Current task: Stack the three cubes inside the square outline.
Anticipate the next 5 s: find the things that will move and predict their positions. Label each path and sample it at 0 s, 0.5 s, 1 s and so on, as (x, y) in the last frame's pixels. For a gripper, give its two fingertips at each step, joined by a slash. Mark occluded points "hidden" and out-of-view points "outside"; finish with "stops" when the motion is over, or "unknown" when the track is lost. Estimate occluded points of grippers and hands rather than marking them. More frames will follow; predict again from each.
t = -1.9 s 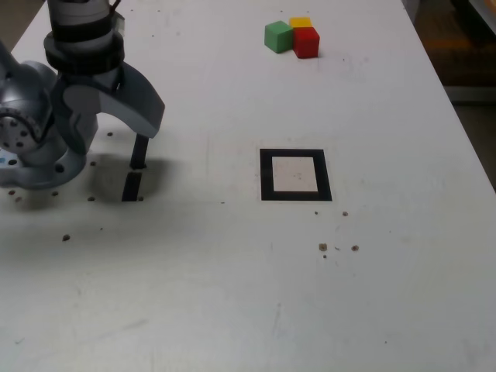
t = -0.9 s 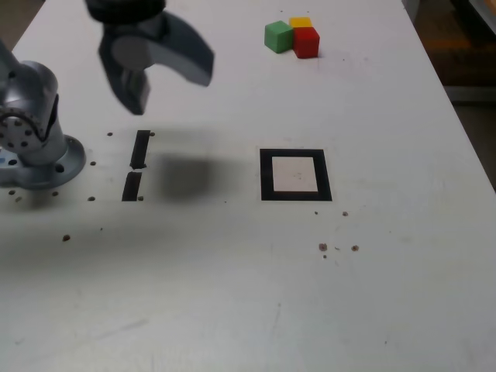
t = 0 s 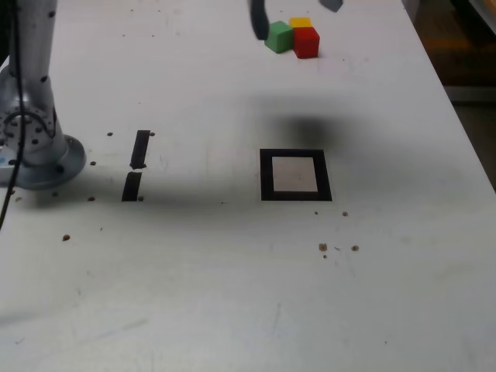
gripper: (332, 35)/(265, 33) (356, 3)/(300, 9) (342, 36)/(289, 36) (339, 38)/(290, 38) (340, 43)/(294, 44) (339, 47)/(299, 48) (334, 46)/(303, 48) (333, 47)/(309, 49) (329, 50)/(311, 52) (328, 50)/(313, 51) (326, 27)/(310, 28)

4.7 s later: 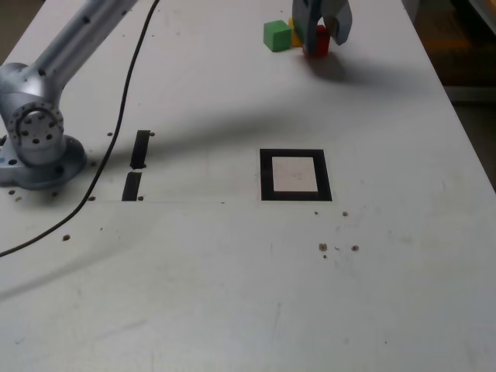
red cube: (316, 41) (304, 31) (300, 81) (288, 129) (294, 149) (299, 165) stops
gripper: (330, 47)/(315, 49) (318, 39)/(299, 39) (313, 91)/(290, 90) (300, 140)/(277, 139) (302, 168)/(280, 167) (319, 179)/(289, 179) (347, 175)/(279, 170) (320, 126)/(250, 116) (332, 22)/(264, 20) outside outside

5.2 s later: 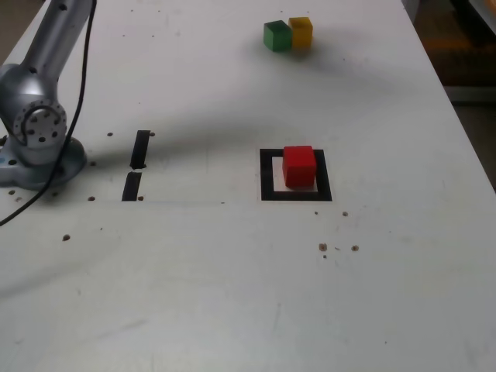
yellow cube: (301, 32) (301, 32) (301, 32) (301, 32) (301, 32) (306, 34) (309, 35) (309, 35) (310, 35) (313, 35) (311, 28)
gripper: outside (329, 14)/outside (318, 28)/outside (314, 37)/(296, 8) (311, 52)/(298, 23) (317, 54)/(305, 28) (323, 47)/(310, 21) (320, 51)/(308, 24) (325, 62)/(314, 36) (330, 60)/(321, 44) (328, 59)/(320, 49)

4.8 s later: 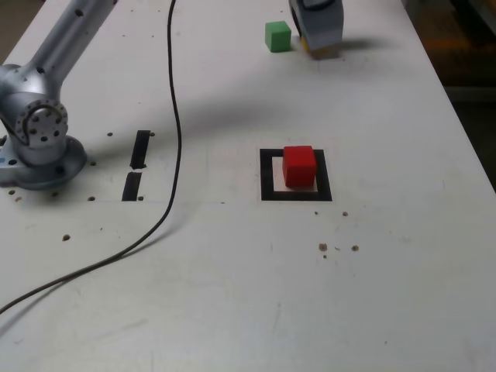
yellow cube: (315, 36) (305, 16) (322, 22) (306, 73) (289, 97) (305, 111) (308, 131) (304, 139) (300, 142) stops
gripper: (329, 58)/(322, 47) (323, 38)/(314, 28) (343, 48)/(329, 35) (326, 100)/(305, 87) (310, 113)/(283, 101) (321, 129)/(290, 125) (317, 143)/(290, 145) (313, 147)/(286, 149) (324, 151)/(282, 153) (338, 126)/(272, 130) (286, 26)/(218, 30)

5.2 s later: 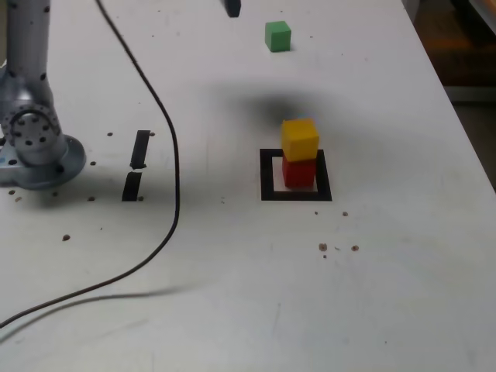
green cube: (278, 36) (278, 36) (278, 36) (278, 36) (279, 36) (282, 31) (298, 12) (299, 57) (302, 84) (300, 106) (300, 115)
gripper: (294, 4)/(233, 8) (290, 13)/(241, 14) (300, 28)/(255, 27) (294, 46)/(257, 45) (282, 50)/(266, 50) (282, 43)/(272, 43) (307, 29)/(293, 29) (301, 78)/(285, 77) (300, 100)/(284, 99) (298, 122)/(282, 120) (312, 135)/(284, 132)

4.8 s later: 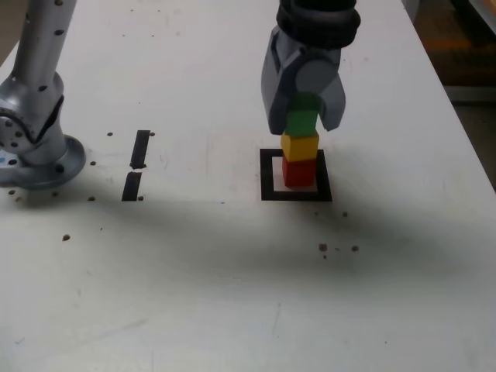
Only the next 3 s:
gripper: (304, 131)/(283, 129) (340, 135)/(272, 127) (346, 74)/(267, 74) (245, 28)/(167, 30) (194, 101)/(122, 96) (182, 135)/(110, 127) (174, 134)/(102, 125)

